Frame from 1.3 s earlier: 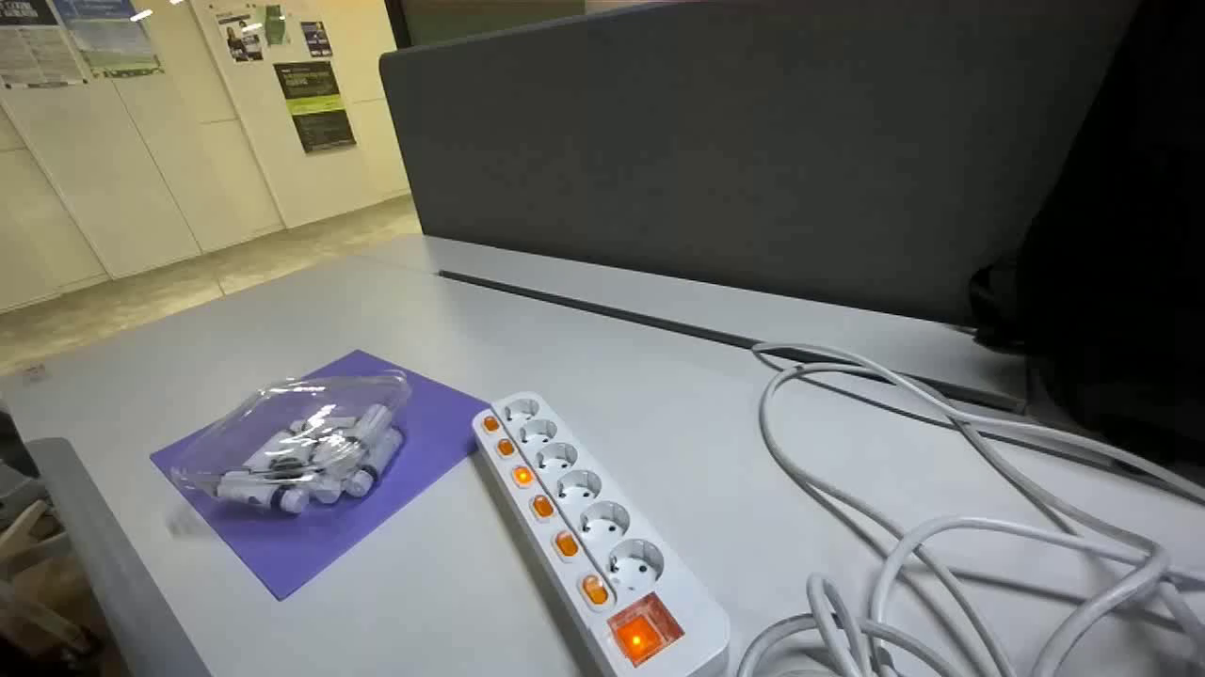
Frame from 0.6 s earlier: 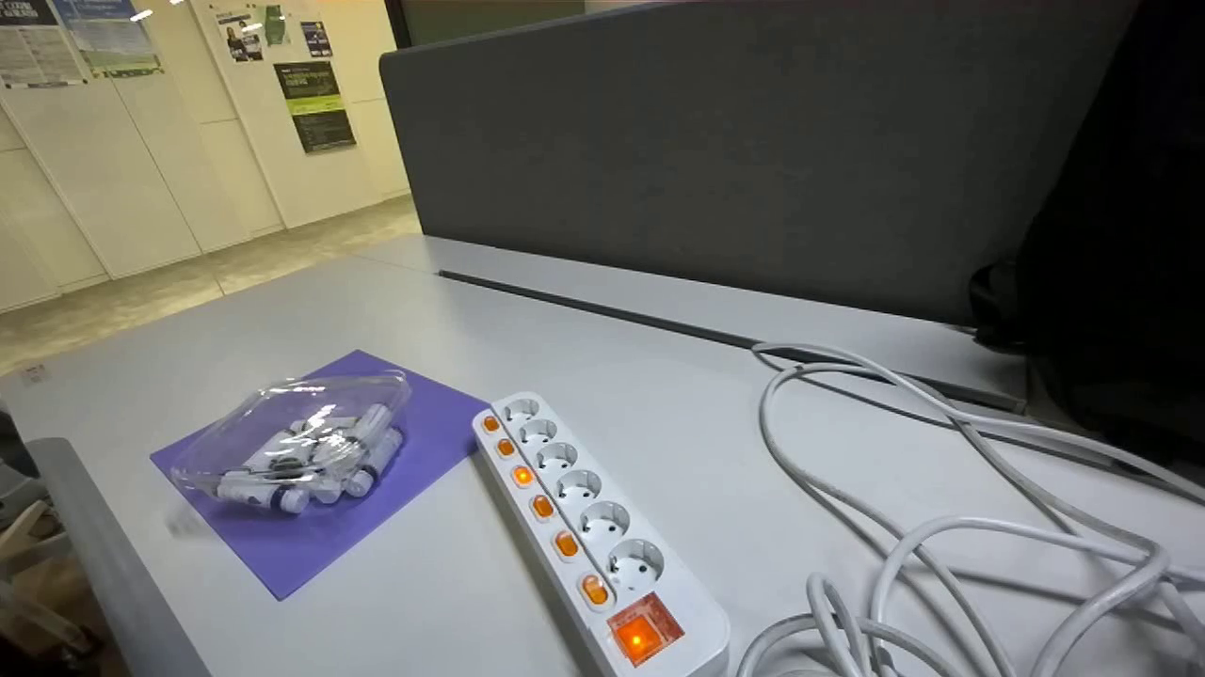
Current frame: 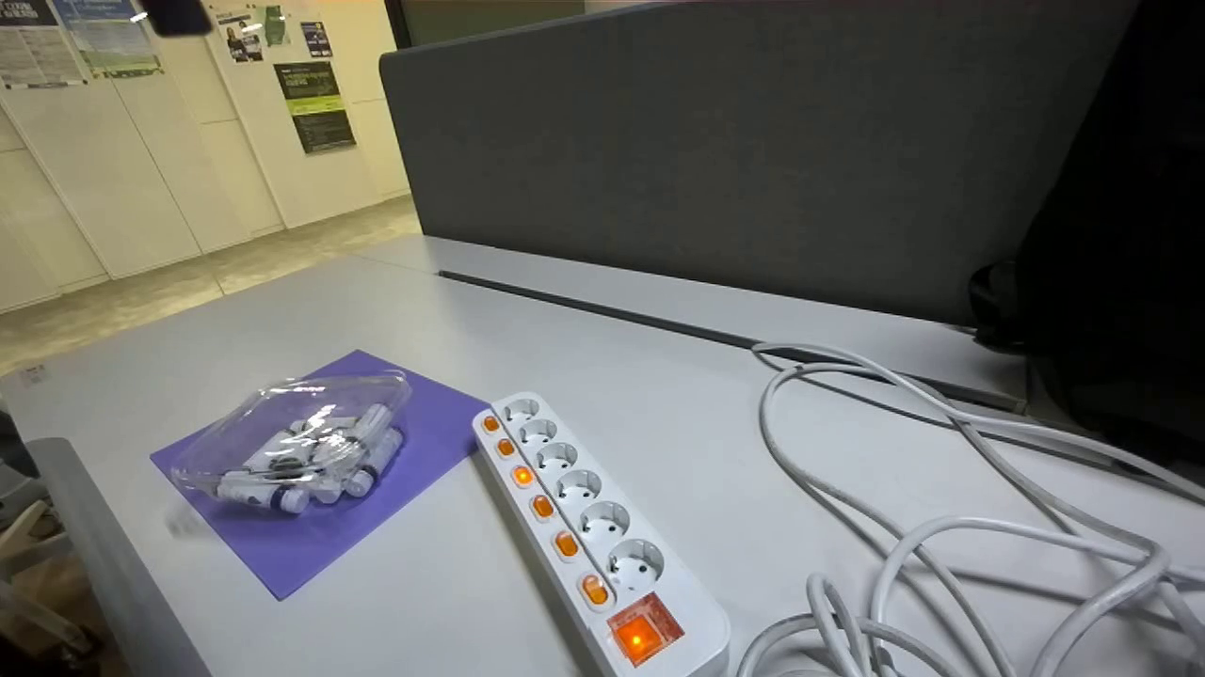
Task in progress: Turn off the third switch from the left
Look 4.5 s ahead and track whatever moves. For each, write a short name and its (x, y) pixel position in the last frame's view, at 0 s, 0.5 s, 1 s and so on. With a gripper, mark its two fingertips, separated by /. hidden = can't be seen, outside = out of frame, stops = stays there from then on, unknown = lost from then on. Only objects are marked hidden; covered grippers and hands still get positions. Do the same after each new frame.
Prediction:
black robot gripper: (179, 32)/(188, 34) (293, 165)/(302, 168) (406, 299)/(416, 302) (483, 391)/(491, 395) (499, 409)/(507, 412) (526, 432)/(533, 436) (528, 454)/(534, 458) (526, 473)/(532, 477) stops

